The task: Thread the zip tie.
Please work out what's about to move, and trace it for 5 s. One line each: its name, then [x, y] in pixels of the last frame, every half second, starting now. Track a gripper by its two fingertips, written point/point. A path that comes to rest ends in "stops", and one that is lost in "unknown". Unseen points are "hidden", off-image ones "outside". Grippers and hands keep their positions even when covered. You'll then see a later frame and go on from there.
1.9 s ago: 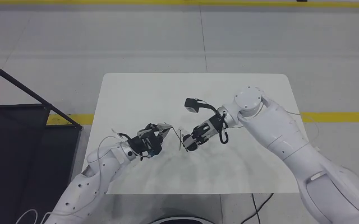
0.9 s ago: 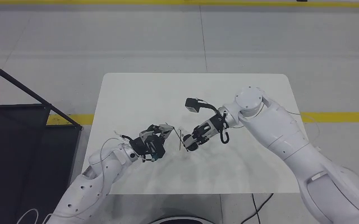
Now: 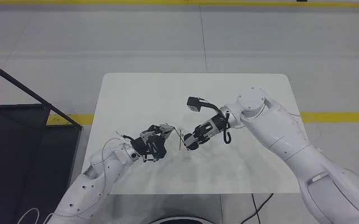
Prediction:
black zip tie: [181, 138] [182, 138] [182, 139] [183, 139] [182, 139] [182, 139] [182, 139] [182, 139] [181, 138] [177, 137] [170, 131]
black zip tie: [169, 125] [171, 126] [171, 127] [173, 127] [174, 128] [175, 129] [176, 130] [176, 130] [173, 129] [168, 128] [164, 125]
robot's left gripper: [173, 126]/[173, 127] [174, 128]/[174, 128] [175, 128]/[175, 128] [177, 129]/[177, 129] [178, 129]/[178, 129] [180, 132]/[180, 132] [179, 130]/[179, 130] [180, 132]/[180, 132] [178, 129]/[178, 129] [174, 127]/[175, 127] [172, 126]/[172, 126]
robot's right gripper: [184, 144]/[184, 144] [184, 144]/[184, 144] [185, 144]/[185, 144] [185, 145]/[185, 145] [184, 146]/[184, 146] [183, 144]/[183, 145] [183, 144]/[183, 144] [182, 143]/[183, 143] [182, 140]/[187, 143] [190, 132]/[196, 136] [192, 129]/[199, 136]

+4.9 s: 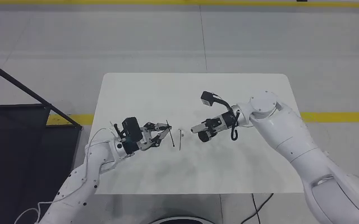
black zip tie: [171, 133] [166, 122] [167, 120] [168, 118] [170, 120] [173, 123] [174, 124] [175, 124] [176, 123] [179, 122] [180, 129]
black zip tie: [164, 127] [160, 121] [160, 120] [162, 120] [165, 122] [168, 124] [169, 124] [170, 125] [174, 125] [179, 125] [183, 128]
robot's left gripper: [172, 126]/[172, 126] [167, 119]/[168, 119] [167, 118]/[168, 118] [170, 118]/[170, 118] [172, 119]/[173, 120] [176, 122]/[176, 123] [176, 122]/[176, 123] [176, 123]/[176, 123] [176, 121]/[177, 123] [173, 118]/[177, 124] [167, 118]/[170, 123]
robot's right gripper: [192, 129]/[199, 136] [188, 139]/[198, 127] [187, 131]/[200, 122] [191, 143]/[196, 115] [186, 147]/[189, 116] [177, 138]/[180, 116] [175, 135]/[176, 121] [174, 129]/[174, 127] [174, 128]/[174, 128] [175, 127]/[175, 127] [177, 127]/[177, 127]

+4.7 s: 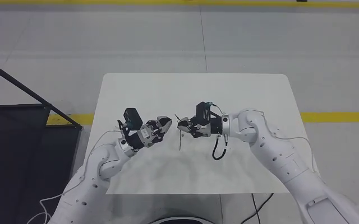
black zip tie: [181, 122] [180, 133] [177, 144] [174, 149] [175, 150] [176, 150] [176, 149] [177, 149] [176, 140] [174, 135] [171, 132]
black zip tie: [182, 125] [184, 130] [185, 137] [183, 141] [184, 143] [184, 143] [184, 142] [185, 141] [184, 143] [183, 146] [183, 151]
robot's left gripper: [170, 117]/[174, 123] [166, 120]/[168, 125] [161, 116]/[161, 131] [168, 121]/[166, 134] [173, 127]/[169, 132] [176, 130]/[173, 134] [178, 131]/[176, 134] [177, 132]/[176, 133] [174, 129]/[174, 129] [172, 125]/[172, 125] [170, 124]/[170, 124]
robot's right gripper: [177, 126]/[177, 126] [178, 130]/[178, 130] [179, 139]/[179, 139] [176, 143]/[176, 143] [177, 145]/[177, 145] [177, 144]/[177, 144] [177, 144]/[177, 143] [177, 143]/[177, 142] [177, 143]/[177, 143] [180, 148]/[180, 148] [182, 155]/[182, 154]

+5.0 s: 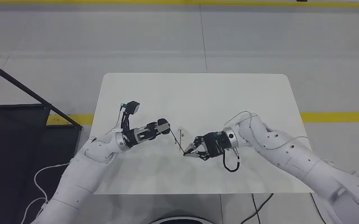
black zip tie: [171, 132] [171, 133] [172, 134] [180, 133] [188, 132] [183, 128] [177, 124] [177, 127] [176, 130] [177, 129] [174, 137]
black zip tie: [183, 151] [185, 156] [188, 159] [197, 152] [205, 146] [197, 141] [189, 136] stops
robot's left gripper: [170, 124]/[170, 124] [168, 123]/[168, 123] [168, 123]/[168, 123] [168, 123]/[168, 123] [161, 115]/[157, 122] [158, 118]/[153, 125] [158, 119]/[153, 125] [156, 118]/[151, 124] stops
robot's right gripper: [182, 155]/[182, 154] [184, 158]/[184, 158] [187, 161]/[187, 160] [189, 164]/[189, 164] [197, 146]/[197, 146] [194, 134]/[194, 134] [193, 133]/[193, 133] [206, 135]/[206, 135] [201, 136]/[201, 136] [195, 137]/[194, 131] [194, 138]/[192, 130]

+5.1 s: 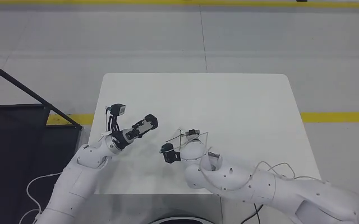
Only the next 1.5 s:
robot's left gripper: [155, 118]/[150, 125] [156, 118]/[151, 125] [160, 119]/[156, 128] [160, 120]/[156, 130]
robot's right gripper: [194, 139]/[191, 130] [195, 142]/[193, 127] [200, 141]/[219, 111] [228, 136]/[261, 110]

